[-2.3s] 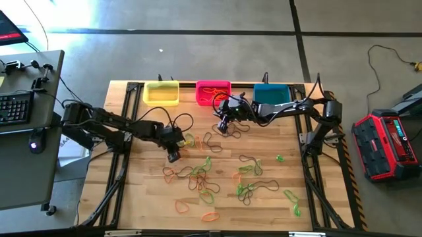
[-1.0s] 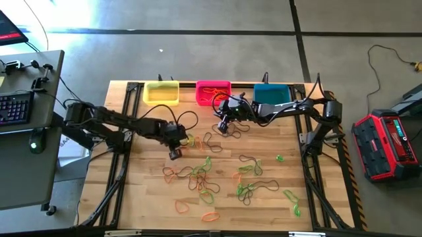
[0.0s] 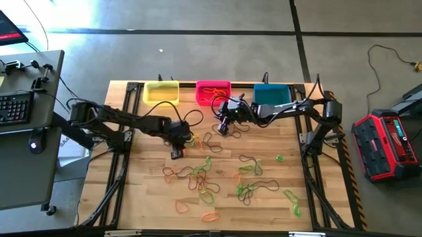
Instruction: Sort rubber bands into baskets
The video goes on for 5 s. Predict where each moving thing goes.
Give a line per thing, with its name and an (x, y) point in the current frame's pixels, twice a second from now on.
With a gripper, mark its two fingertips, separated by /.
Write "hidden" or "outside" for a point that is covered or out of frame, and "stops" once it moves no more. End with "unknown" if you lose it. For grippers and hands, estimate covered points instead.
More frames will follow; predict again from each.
orange rubber band: (184, 152) (188, 138) (191, 124) (195, 110) (204, 102) (213, 94) stops
robot's left gripper: (185, 143)/(185, 148) (184, 145)/(185, 149) (184, 144)/(184, 144) (188, 124)/(188, 124) (202, 94)/(202, 94) (213, 86)/(213, 86) (212, 86)/(213, 88) (216, 89)/(216, 89) (209, 106)/(209, 106) (199, 150)/(199, 150) (192, 180)/(192, 181)
robot's right gripper: (214, 116)/(214, 116) (215, 116)/(215, 116) (215, 116)/(215, 116) (215, 116)/(215, 116) (215, 116)/(215, 116) (215, 116)/(215, 116) (215, 116)/(215, 116) (215, 116)/(215, 116) (215, 121)/(215, 121) (212, 135)/(212, 135) (211, 144)/(211, 144)

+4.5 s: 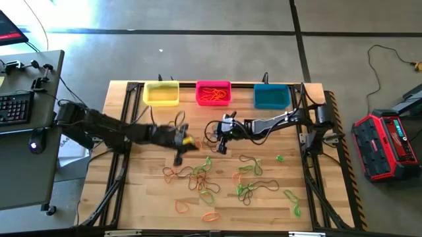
orange rubber band: (196, 179) (196, 179) (196, 179) (196, 179) (197, 177) (200, 162) (202, 125) (209, 92) (214, 92) stops
robot's left gripper: (199, 150)/(199, 150) (192, 180)/(192, 181) (196, 180)/(196, 184) (195, 178)/(194, 181) (194, 180)/(194, 180) (199, 165)/(199, 165) (203, 120)/(203, 120) (208, 96)/(208, 96) (210, 94)/(210, 94) (209, 93)/(210, 96) (206, 100)/(206, 101)
robot's right gripper: (212, 135)/(212, 135) (211, 144)/(211, 144) (211, 144)/(211, 144) (211, 144)/(211, 144) (212, 144)/(212, 144) (211, 144)/(211, 144) (211, 143)/(211, 143) (210, 142)/(210, 142) (210, 139)/(210, 139) stops

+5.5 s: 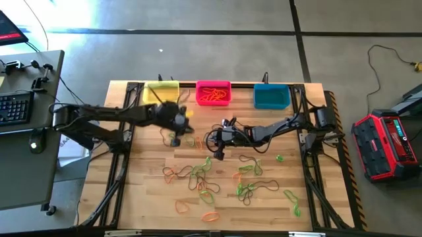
orange rubber band: (181, 207) (181, 207) (181, 207) (181, 206) (179, 202) (184, 169) (192, 123) (201, 93) (208, 91) stops
robot's left gripper: (194, 132)/(194, 133) (178, 175)/(177, 177) (180, 194)/(178, 199) (178, 200)/(177, 205) (176, 197)/(176, 197) (184, 171)/(184, 171) (195, 117)/(195, 117) (201, 90)/(201, 90) (207, 86)/(207, 86) (213, 88)/(214, 90) (219, 90)/(220, 91)
robot's right gripper: (209, 139)/(209, 139) (209, 139)/(209, 139) (209, 140)/(209, 140) (209, 141)/(209, 141) (209, 145)/(209, 145) (209, 145)/(209, 145) (210, 141)/(210, 141) (210, 139)/(210, 139) (211, 131)/(211, 131) (211, 127)/(213, 124) (214, 135)/(216, 129)

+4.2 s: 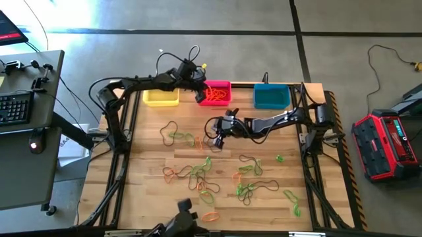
orange rubber band: (237, 177) (237, 177) (237, 177) (237, 177) (237, 177) (237, 177) (237, 177) (231, 154) (224, 126) (220, 101) (219, 91)
robot's left gripper: (207, 87)/(208, 88) (217, 88)/(217, 90) (217, 93)/(217, 93) (205, 108)/(205, 109) (202, 123)/(202, 123) stops
robot's right gripper: (211, 128)/(211, 128) (212, 129)/(215, 124) (215, 139)/(217, 133) (230, 158)/(230, 152) (237, 176)/(235, 169) (236, 175)/(235, 171) (237, 174)/(236, 172) (234, 167)/(234, 167) (221, 128)/(221, 128) (226, 90)/(226, 90) (222, 86)/(222, 86)

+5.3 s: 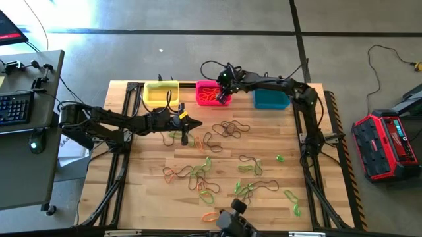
pink basket: (213, 93) (213, 96) (211, 108) (210, 111) (211, 106) (211, 96) (211, 93) stops
orange rubber band: (199, 143) (199, 143) (199, 143) (199, 143) (199, 143) (199, 143) (199, 143) (199, 143) (199, 140) (200, 131) (201, 123)
robot's left gripper: (203, 123)/(203, 124) (202, 122)/(202, 122) (197, 123)/(197, 123) (197, 122)/(197, 122) (197, 122)/(197, 122) (197, 122)/(197, 122) (197, 122)/(197, 122) (194, 128)/(194, 128) (191, 128)/(191, 128) stops
robot's right gripper: (221, 91)/(221, 91) (215, 96)/(218, 90) (207, 127)/(209, 121) (209, 122)/(212, 116) (212, 123)/(212, 123) (214, 103)/(214, 103) (211, 103)/(211, 103) (202, 131)/(202, 131) (197, 140)/(198, 137) (197, 138)/(198, 136) (198, 125)/(198, 125)

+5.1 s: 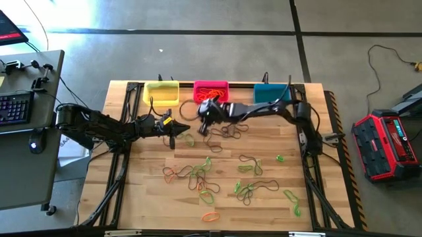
orange rubber band: (201, 121) (206, 109) (210, 98) (212, 93) stops
robot's right gripper: (200, 117)/(200, 117) (210, 89)/(210, 89) (218, 87)/(219, 87) (214, 91)/(218, 86) (211, 147)/(212, 140) (204, 181)/(204, 175) (205, 183)/(204, 177) (203, 184)/(202, 179) (202, 181)/(202, 181) (197, 175)/(197, 175) (202, 154)/(202, 154)

